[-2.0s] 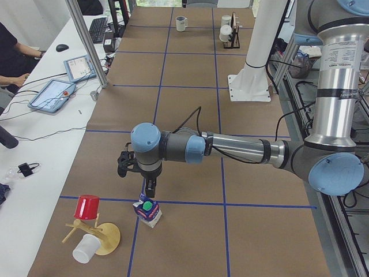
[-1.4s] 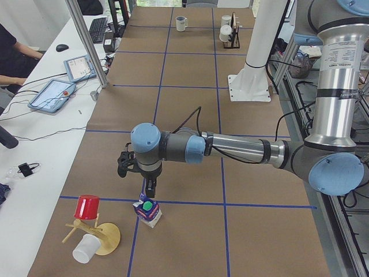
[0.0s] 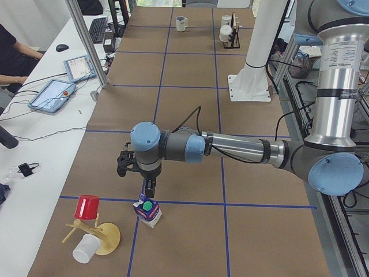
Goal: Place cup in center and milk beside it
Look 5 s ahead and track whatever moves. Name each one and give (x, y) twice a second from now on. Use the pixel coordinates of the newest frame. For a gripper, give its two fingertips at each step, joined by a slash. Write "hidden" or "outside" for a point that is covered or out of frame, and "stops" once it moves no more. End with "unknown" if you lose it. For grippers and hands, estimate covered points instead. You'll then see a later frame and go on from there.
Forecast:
white mug: (181, 24) (181, 24) (181, 24) (181, 24) (181, 24) (180, 24) (179, 24) (175, 31) (169, 48) (163, 64) (161, 75)
left gripper: (149, 197)/(150, 192) (147, 198)/(148, 192) (144, 198)/(145, 192) (143, 198)/(144, 192) (142, 197)/(144, 192) (143, 197)/(144, 192) (143, 197)/(144, 192) (144, 199)/(145, 193) (145, 201)/(146, 196) (146, 204)/(148, 198) (147, 206)/(148, 200)
right gripper: outside outside outside outside (179, 18)/(179, 16) (178, 18)/(178, 16) (177, 19)/(177, 16) (173, 26)/(173, 24) (168, 42)/(168, 40) (162, 58)/(162, 55) (160, 69)/(160, 66)

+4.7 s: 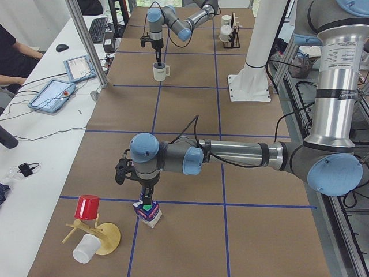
left gripper: (147, 205)/(148, 200) (147, 206)/(148, 200) (143, 209)/(146, 203) (139, 213)/(144, 206) (134, 216)/(142, 208) (133, 218)/(140, 210) (131, 220)/(139, 211) (131, 220)/(139, 211) (132, 219)/(139, 211) (132, 218)/(139, 210) (135, 217)/(141, 210)
right gripper: (159, 65)/(159, 62) (161, 71)/(161, 68) (159, 64)/(159, 61) (158, 55)/(158, 52) (156, 46)/(156, 43) (156, 45)/(156, 43) (157, 45)/(157, 42) stops

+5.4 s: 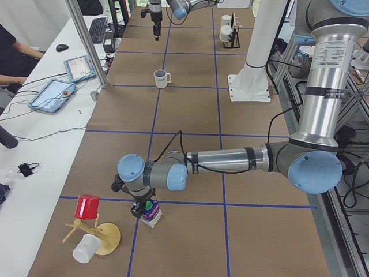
blue and white milk carton with green cap: (148, 212) (142, 174) (136, 136) (147, 100) (155, 84) (157, 82) stops
left gripper: (137, 217)/(143, 209) (131, 174)/(137, 167) (126, 131)/(130, 125) (140, 93)/(143, 88) (152, 76)/(153, 72) (155, 72)/(156, 69) (155, 75)/(156, 72) (152, 82)/(153, 79) (150, 102)/(151, 99) (150, 153)/(152, 149) (150, 204)/(154, 199)
right gripper: (157, 41)/(157, 38) (158, 33)/(158, 30) (158, 25)/(158, 22) (166, 18)/(166, 16) (171, 15)/(171, 13) (172, 14)/(172, 12) (172, 14)/(172, 12) (172, 15)/(172, 12) (173, 14)/(173, 12) (175, 12)/(175, 10) (176, 10)/(176, 8)

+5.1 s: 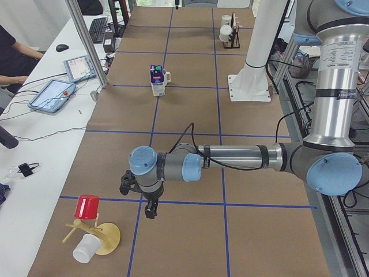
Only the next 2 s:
left gripper: (150, 218)/(154, 213) (148, 216)/(152, 210) (147, 213)/(149, 208) stops

